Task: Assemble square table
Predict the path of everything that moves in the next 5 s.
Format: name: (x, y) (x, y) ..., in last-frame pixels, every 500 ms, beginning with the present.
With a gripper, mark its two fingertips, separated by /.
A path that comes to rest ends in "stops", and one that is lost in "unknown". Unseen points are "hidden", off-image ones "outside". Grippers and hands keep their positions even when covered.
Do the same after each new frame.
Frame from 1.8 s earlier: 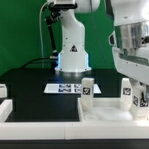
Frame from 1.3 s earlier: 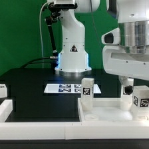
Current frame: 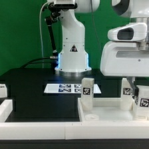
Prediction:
white table leg: (143, 104) (142, 104) (141, 104) (141, 104) (141, 104) (140, 104) (140, 104) (140, 105) stops
gripper: (138, 94)/outside (138, 94)/outside (138, 94)/(145, 98) (134, 92)/outside (128, 95)/outside (125, 98)/outside (132, 98)/(145, 98) (133, 98)/(144, 100) (135, 98)/(140, 101) (134, 95)/outside (129, 96)/outside

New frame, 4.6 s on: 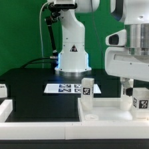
gripper: (133, 95)/outside (128, 96)/outside (134, 96)/outside (136, 96)/(148, 99) (139, 96)/(145, 100) (132, 96)/outside (128, 95)/outside (129, 97)/outside (135, 97)/(148, 99) (138, 96)/(145, 100) (140, 96)/(141, 99)

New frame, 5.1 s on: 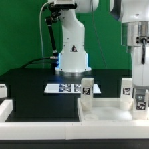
gripper: (140, 96)/(141, 99) (138, 89)/outside (134, 90)/outside (137, 97)/outside (128, 96)/outside (136, 97)/outside (135, 96)/(146, 98) (137, 95)/(141, 99) (140, 95)/(139, 98) (139, 95)/(138, 99) (133, 87)/(134, 93)

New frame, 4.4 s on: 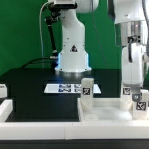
gripper: (139, 95)/(138, 98) (137, 91)/(136, 98) (129, 81)/(130, 86) (129, 82)/(130, 87) (108, 68)/(112, 69) (98, 67)/(106, 67) (76, 68)/(96, 67) (58, 72)/(82, 69) (39, 74)/(64, 72) (21, 77)/(43, 74) (11, 78)/(33, 75)

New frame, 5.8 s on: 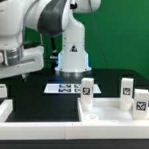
white table leg: (2, 90) (2, 90) (2, 90) (3, 90) (5, 90) (10, 84) (21, 71) (31, 65) (39, 67) (43, 66) (61, 65)
gripper: outside/(20, 81) outside/(13, 84) outside/(11, 88) outside/(12, 90) outside/(6, 91) (7, 85)/(16, 83) (2, 77)/(11, 76) (21, 65)/(31, 63) (27, 66)/(38, 65) (38, 62)/(49, 62) (52, 63)/(63, 63)

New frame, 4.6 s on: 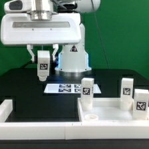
white table leg: (44, 65) (66, 65) (78, 67) (89, 69) (98, 76) (103, 82) (108, 86) (103, 88) (98, 90) (95, 93) (93, 97)
gripper: (37, 63)/(49, 62) (58, 63)/(69, 62) (69, 59)/(82, 58) (85, 66)/(98, 65) (90, 71)/(103, 70) (102, 78)/(114, 77) (102, 81)/(114, 80) (92, 67)/(105, 66) (94, 76)/(107, 75) (90, 83)/(103, 85) (89, 89)/(101, 91)

